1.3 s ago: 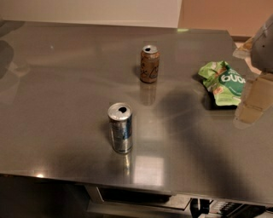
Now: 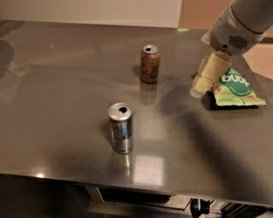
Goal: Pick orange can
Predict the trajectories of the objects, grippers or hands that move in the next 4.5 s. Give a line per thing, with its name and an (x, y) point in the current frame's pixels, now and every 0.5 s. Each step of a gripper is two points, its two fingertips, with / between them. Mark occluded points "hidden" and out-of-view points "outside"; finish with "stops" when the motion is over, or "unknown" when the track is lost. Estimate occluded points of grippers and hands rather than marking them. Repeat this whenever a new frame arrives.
orange can: (150, 64) (150, 64) (150, 64) (150, 64) (150, 64) (150, 64) (150, 65) (150, 64) (151, 59) (151, 54)
robot gripper: (195, 95)/(203, 40) (171, 87)/(181, 42) (147, 79)/(160, 45) (141, 75)/(153, 45) (137, 74)/(149, 46) (137, 72)/(148, 48) (140, 70)/(149, 53) (144, 67)/(150, 56) (146, 62)/(152, 50) (148, 57)/(154, 44)

